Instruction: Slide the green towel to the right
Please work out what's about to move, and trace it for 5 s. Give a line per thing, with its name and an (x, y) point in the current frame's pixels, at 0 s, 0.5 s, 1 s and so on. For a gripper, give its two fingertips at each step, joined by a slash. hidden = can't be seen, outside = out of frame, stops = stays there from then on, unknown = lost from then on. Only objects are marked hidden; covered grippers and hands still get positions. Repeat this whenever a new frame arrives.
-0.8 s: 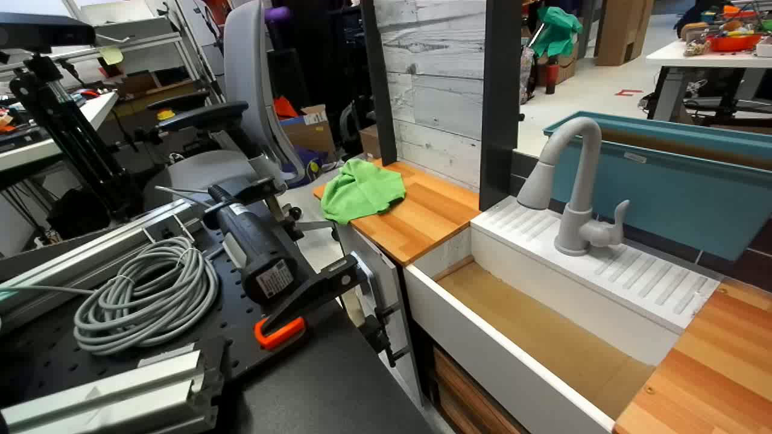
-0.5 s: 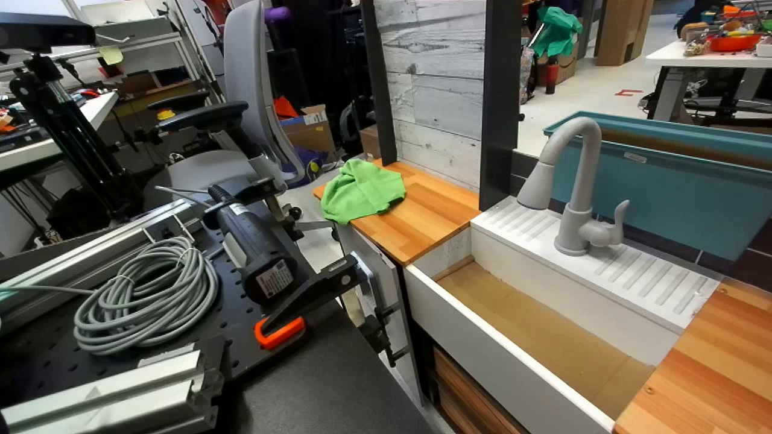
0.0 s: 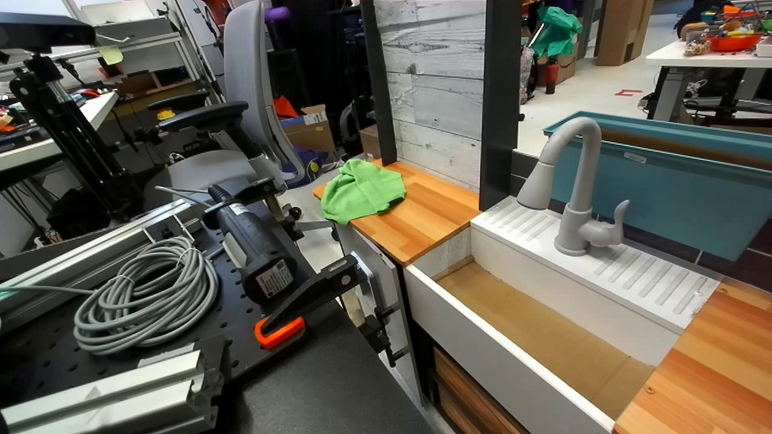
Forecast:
gripper: outside outside outside outside outside outside (328, 80)/(311, 87) (347, 116)/(330, 116) (353, 120)/(334, 120) (359, 155)/(339, 151) (367, 171)/(345, 166)

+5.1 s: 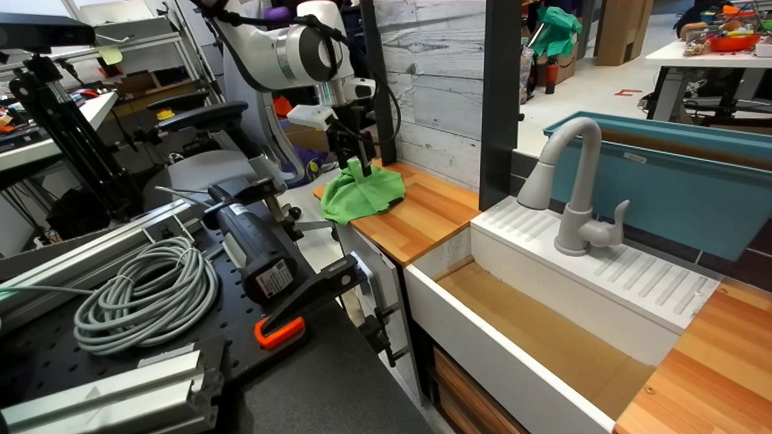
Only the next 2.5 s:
green towel: (361, 190) (362, 192) (364, 193) (378, 197) (400, 213) (415, 227)
gripper: (368, 174)/(346, 167) (372, 181)/(350, 174) (377, 183)/(354, 176) (394, 188)/(370, 181) (429, 206)/(406, 196) (441, 211)/(419, 197)

